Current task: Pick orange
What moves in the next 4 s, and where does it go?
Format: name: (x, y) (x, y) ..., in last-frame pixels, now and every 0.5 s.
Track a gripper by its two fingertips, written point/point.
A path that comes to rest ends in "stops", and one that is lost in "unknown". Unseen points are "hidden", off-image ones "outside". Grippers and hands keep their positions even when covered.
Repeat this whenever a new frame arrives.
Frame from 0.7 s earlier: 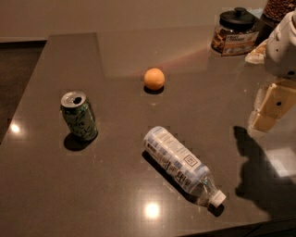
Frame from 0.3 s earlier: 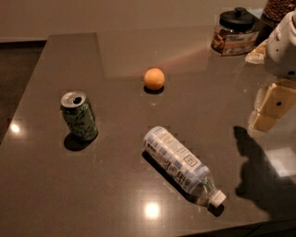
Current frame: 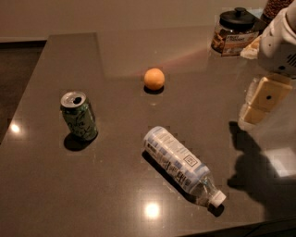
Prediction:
orange: (154, 79) (154, 79) (154, 79) (154, 79) (154, 79) (154, 79) (154, 79) (154, 75) (155, 65)
robot gripper: (244, 127)/(242, 54) (220, 110)/(226, 48) (195, 96)/(208, 46) (173, 89)/(192, 49) (159, 92)/(180, 56) (152, 93)/(172, 61) (150, 89)/(163, 67) (150, 83)/(157, 68) (152, 75)/(158, 59)

